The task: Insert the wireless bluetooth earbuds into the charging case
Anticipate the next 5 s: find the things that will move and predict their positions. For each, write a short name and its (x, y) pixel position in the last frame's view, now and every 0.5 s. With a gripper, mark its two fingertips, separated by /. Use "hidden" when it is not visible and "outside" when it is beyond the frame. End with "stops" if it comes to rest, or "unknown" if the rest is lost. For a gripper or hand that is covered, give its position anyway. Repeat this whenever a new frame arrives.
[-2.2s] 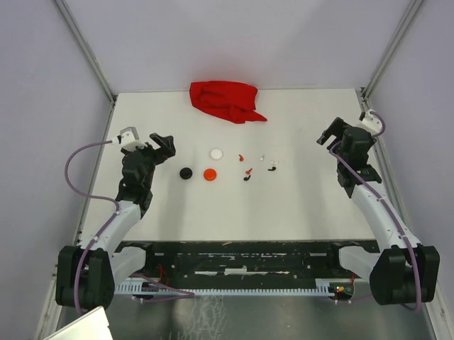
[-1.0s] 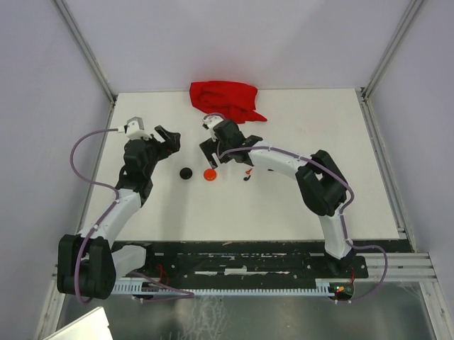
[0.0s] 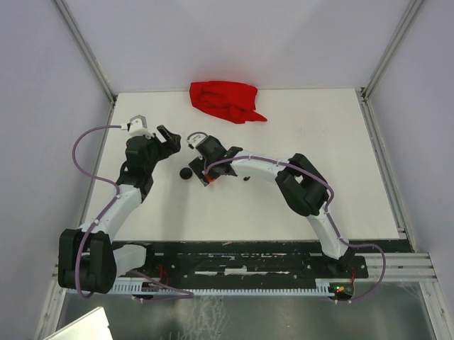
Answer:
orange charging case: (210, 174) (210, 174) (210, 175) hidden hidden hidden (228, 170) (228, 171) (228, 172) hidden hidden
robot's left gripper: (160, 144)/(178, 136) (160, 144)/(178, 137) (160, 145)/(178, 137) (159, 145)/(177, 137) (159, 146)/(177, 138) (149, 146)/(168, 136) (142, 148)/(161, 137) (141, 149)/(160, 138) (140, 149)/(159, 138) (141, 149)/(160, 138) (183, 145)/(195, 140)
robot's right gripper: (204, 180)/(219, 167) (204, 181)/(219, 169) (205, 181)/(217, 171) (205, 181)/(216, 171) (208, 178)/(217, 171) (221, 174)/(228, 165) (227, 172)/(231, 163) (228, 173)/(229, 165) (227, 174)/(229, 165) (232, 174)/(238, 165) (236, 165)/(244, 156)

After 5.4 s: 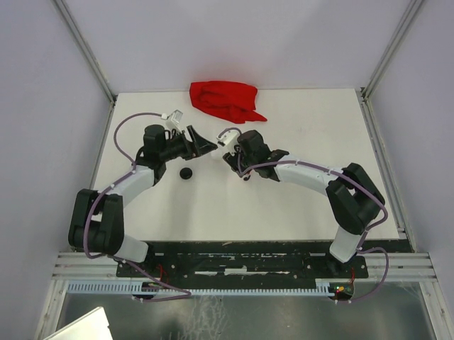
orange charging case: hidden hidden (228, 161) (230, 157) (235, 153) (238, 155) (239, 154) (239, 154) (241, 155) (239, 161) (227, 169)
robot's left gripper: (206, 149)/(216, 146) (217, 159)/(226, 156) (226, 161)/(231, 160) (230, 158)/(232, 158) (235, 152)/(236, 151) (238, 154)/(238, 153) (238, 152)/(238, 151) (238, 151)/(238, 151) (229, 149)/(229, 146) (212, 141)/(214, 137) (179, 142)/(186, 134)
robot's right gripper: (233, 168)/(240, 159) (228, 165)/(235, 156) (227, 166)/(233, 157) (228, 165)/(237, 153) (244, 148)/(255, 144) (240, 148)/(248, 148) (239, 148)/(242, 149) (238, 147)/(240, 148) (244, 149)/(245, 149) (236, 155)/(240, 154) (221, 167)/(225, 164)

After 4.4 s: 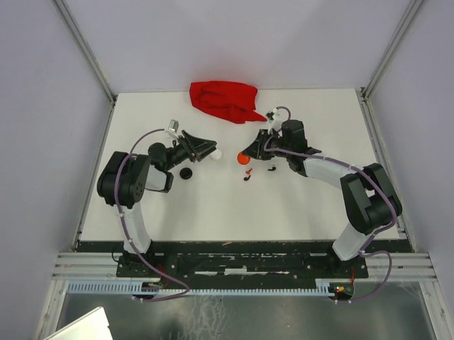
orange charging case: (243, 158) (227, 168) hidden hidden hidden (222, 177) (221, 177) (220, 178) (211, 192) (209, 187) (206, 186)
robot's left gripper: (216, 147)/(216, 142) (190, 141)/(195, 134) (162, 143)/(170, 134) (153, 148)/(160, 137) (151, 149)/(158, 139) (155, 150)/(162, 140) (160, 152)/(167, 142) stops
robot's right gripper: (243, 153)/(246, 153) (224, 164)/(227, 162) (220, 168)/(223, 165) (215, 174)/(220, 168) (212, 184)/(223, 172) (215, 179)/(229, 169) (214, 181)/(228, 173) (214, 184)/(228, 175) (206, 199)/(218, 189) (210, 192)/(223, 182) (203, 192)/(215, 181)

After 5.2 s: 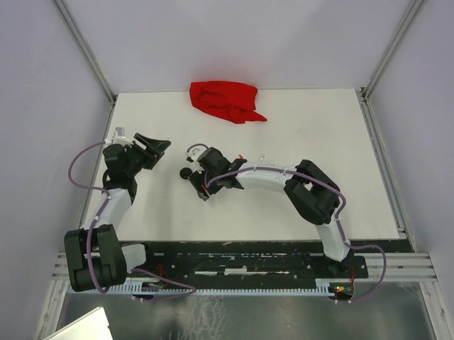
orange charging case: (204, 188) (202, 186) (203, 183) hidden hidden (216, 178) (228, 161) stops
robot's left gripper: (163, 152)/(169, 142) (163, 152)/(169, 142) (163, 152)/(169, 142) (163, 152)/(169, 143) (163, 152)/(169, 143) (175, 152)/(182, 143) (205, 156)/(212, 151) (220, 159)/(224, 155) (221, 162)/(226, 159) (223, 164)/(227, 161) (224, 165)/(226, 163)
robot's right gripper: (199, 196)/(211, 185) (197, 196)/(208, 183) (202, 186)/(212, 172) (201, 191)/(210, 177) (201, 187)/(206, 180) (216, 179)/(221, 172) (227, 166)/(233, 158) (225, 169)/(231, 160) stops

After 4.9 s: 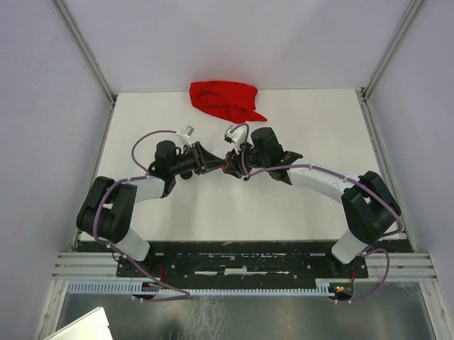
orange charging case: (226, 164) (227, 162) (228, 159) (229, 157) (229, 156) (224, 156) (218, 157) (214, 155) stops
robot's left gripper: (224, 165)/(226, 163) (225, 164)/(226, 163) (225, 160)/(226, 159) (225, 157)/(226, 155) (227, 155)/(227, 154) (219, 151)/(219, 149) (215, 156)/(215, 154) (212, 155)/(211, 153) (208, 155)/(208, 153) stops
robot's right gripper: (224, 170)/(230, 161) (224, 171)/(232, 159) (238, 145)/(258, 134) (235, 158)/(255, 150) (234, 160)/(254, 152) (246, 158)/(267, 150) (245, 164)/(259, 158) (240, 161)/(253, 155) (236, 160)/(250, 155) (238, 166)/(251, 160) (237, 170)/(250, 165)

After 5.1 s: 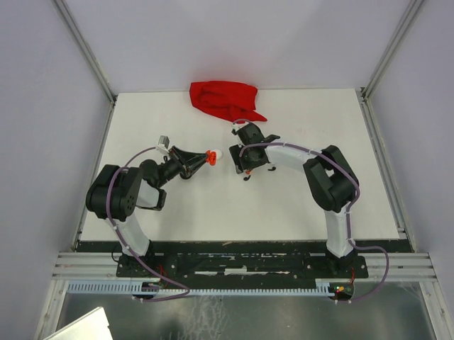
robot's left gripper: (208, 157)/(208, 155) (208, 157)/(208, 155) (208, 158)/(208, 156) (208, 158)/(208, 156) (208, 158)/(208, 156) (208, 159)/(208, 157) (208, 159)/(208, 157) (208, 159)/(208, 157) (208, 160)/(208, 157) (208, 160)/(208, 158) (215, 164)/(214, 162)
robot's right gripper: (237, 172)/(251, 167) (239, 176)/(252, 171) (243, 174)/(253, 169) (245, 173)/(253, 169) (246, 172)/(253, 168) (246, 170)/(253, 167) (247, 170)/(252, 167) (249, 169)/(251, 168) (249, 169)/(251, 168) (248, 161)/(250, 160) (243, 148)/(244, 148)

